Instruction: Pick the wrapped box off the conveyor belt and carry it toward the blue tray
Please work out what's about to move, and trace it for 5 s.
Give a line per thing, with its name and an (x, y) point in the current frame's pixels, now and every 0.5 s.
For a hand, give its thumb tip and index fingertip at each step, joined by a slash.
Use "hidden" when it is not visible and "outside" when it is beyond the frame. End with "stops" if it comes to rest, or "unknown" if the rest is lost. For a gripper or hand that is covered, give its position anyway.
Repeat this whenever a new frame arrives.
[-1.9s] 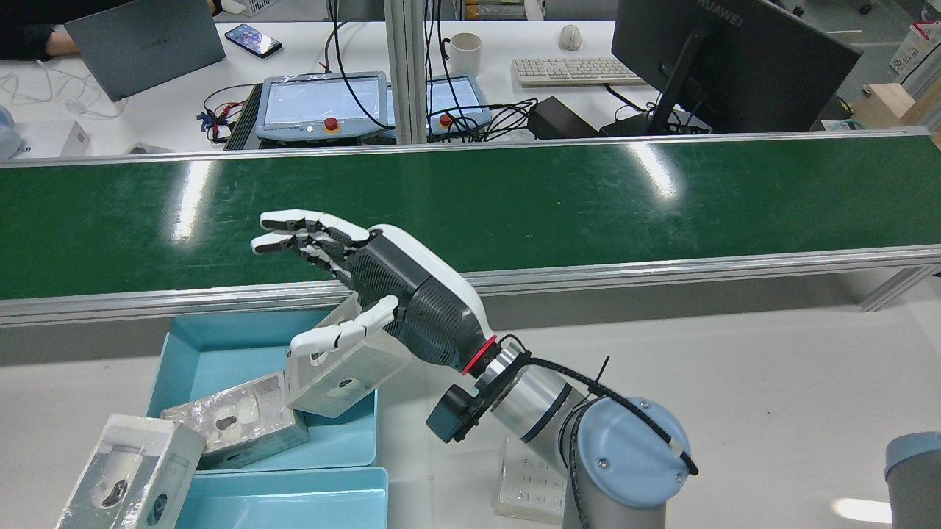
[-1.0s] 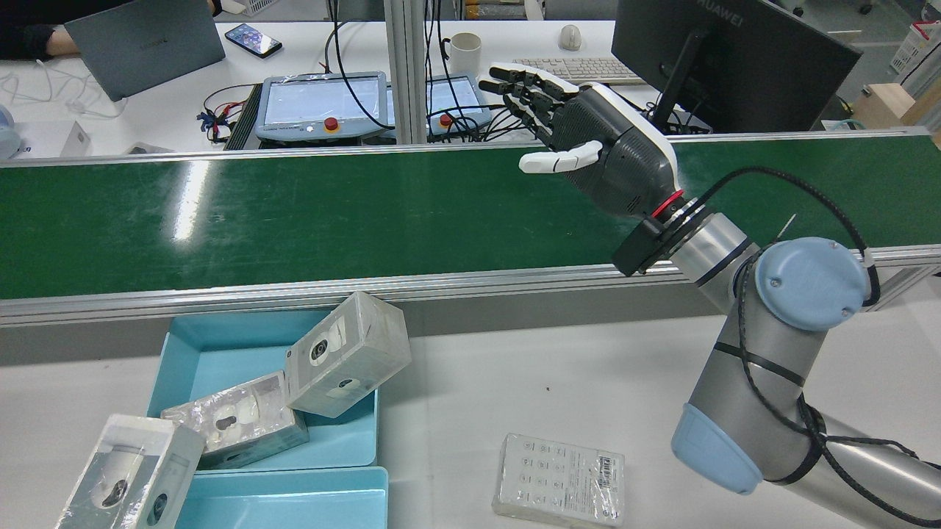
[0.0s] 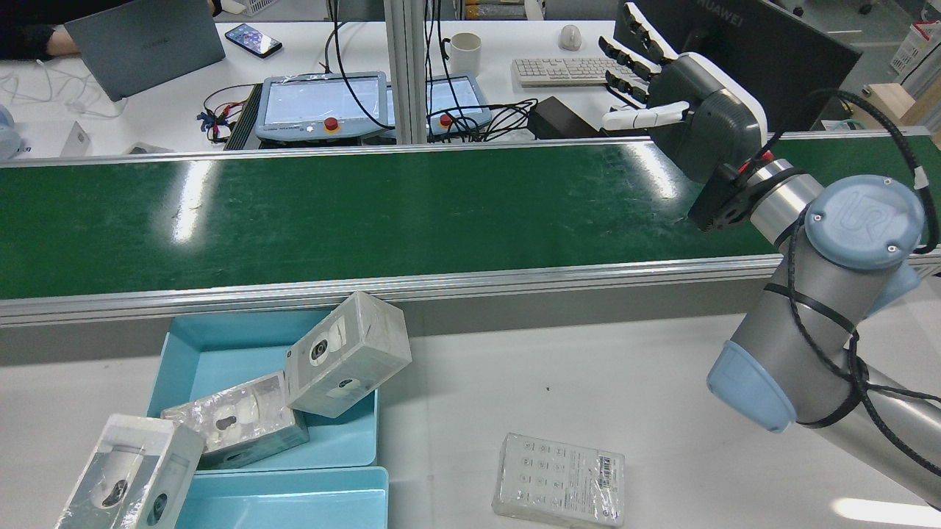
white plastic-wrapped box: hidden hidden hidden hidden (4, 190) (11, 184) (17, 178) (33, 175) (51, 173) (70, 172) (87, 171)
five-fingered robot hand: (604, 122)/(628, 6) (603, 122)/(622, 10) (598, 123)/(615, 16) (590, 126)/(606, 22) (583, 128)/(598, 28) (582, 130)/(595, 28) (581, 132)/(593, 28) (577, 129)/(591, 26) (567, 131)/(582, 30) (561, 132)/(576, 32) (561, 131)/(574, 33)

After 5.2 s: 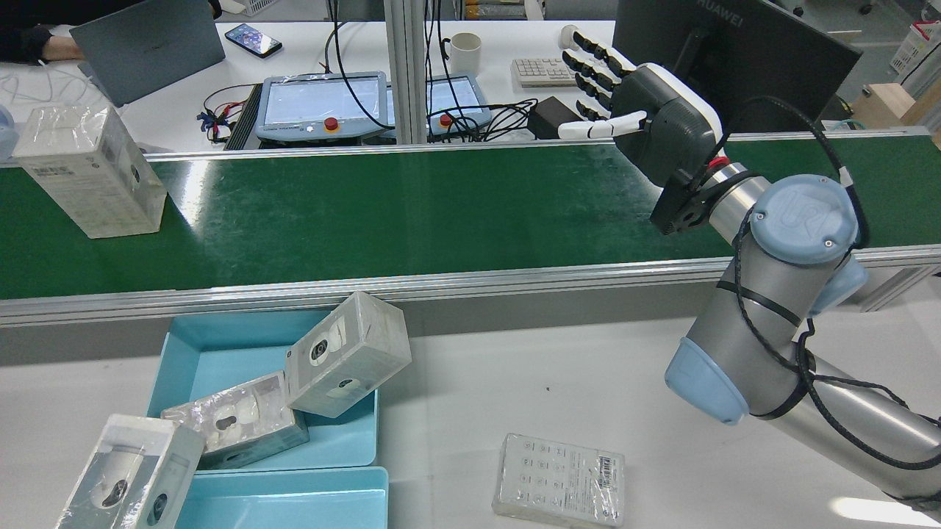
white plastic-wrapped box: (91, 170) (130, 169) (153, 168) (170, 167) (186, 166) (211, 165) (235, 164) (261, 163) (289, 162) (316, 162) (338, 161)
five-fingered robot hand: (560, 131)/(573, 34) (560, 131)/(572, 37) (560, 131)/(571, 39) (560, 131)/(570, 40) (560, 131)/(570, 40) (560, 134)/(569, 44) (560, 137)/(567, 47) (557, 139)/(563, 51) (550, 140)/(557, 54) (543, 142)/(551, 58) (538, 147)/(547, 64)

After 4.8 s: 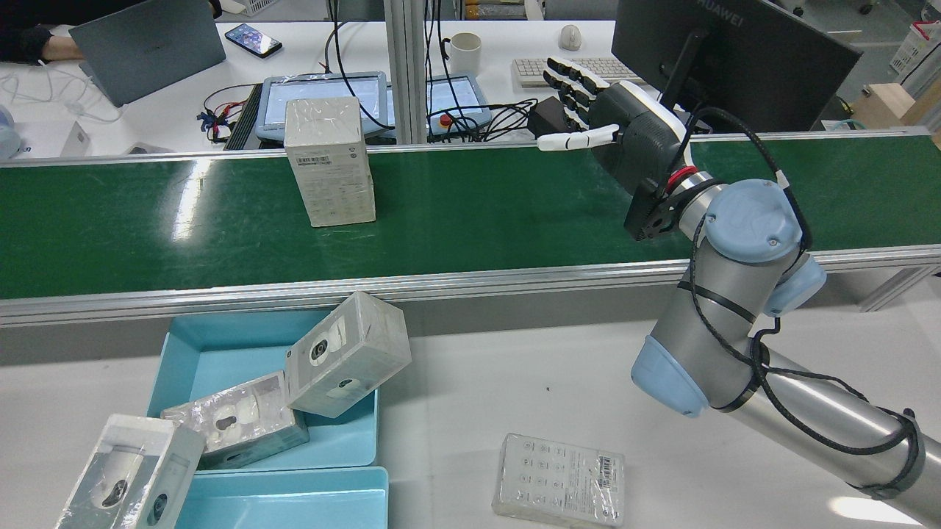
white plastic-wrapped box: (329, 162) (346, 160) (366, 159) (398, 159) (419, 158) (446, 156) (463, 156) (481, 156) (503, 157) (509, 160) (443, 170)
five-fingered robot hand: (540, 143)/(548, 60) (536, 151)/(545, 69) (533, 162)/(543, 81) (529, 163)/(539, 84) (525, 162)/(535, 83) (512, 164)/(524, 84) (504, 166)/(517, 86) (499, 168)/(512, 89) (498, 165)/(512, 95) (501, 164)/(513, 101) (444, 156)/(448, 91)

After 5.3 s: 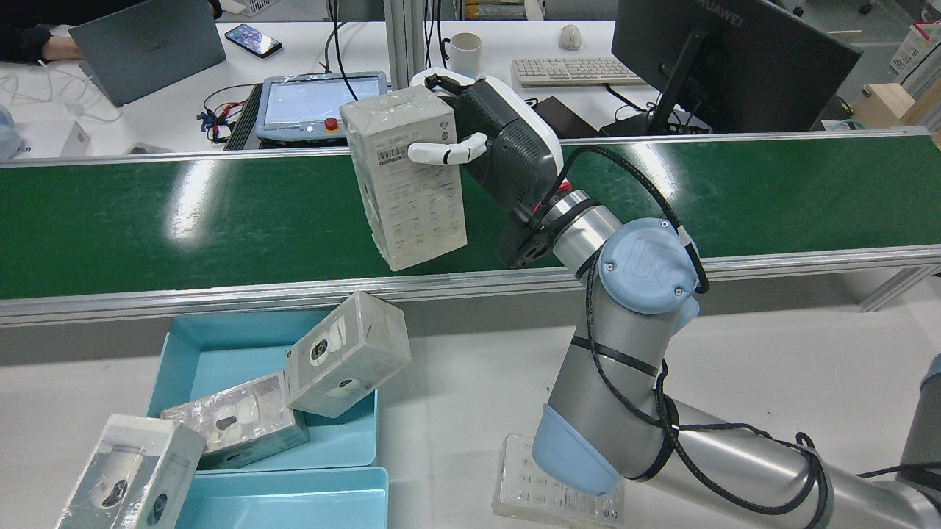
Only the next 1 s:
white plastic-wrapped box: (406, 176) (308, 275) (240, 375)
five-fingered robot hand: (410, 151)/(410, 85) (306, 267)/(310, 169) (237, 380)/(244, 258)

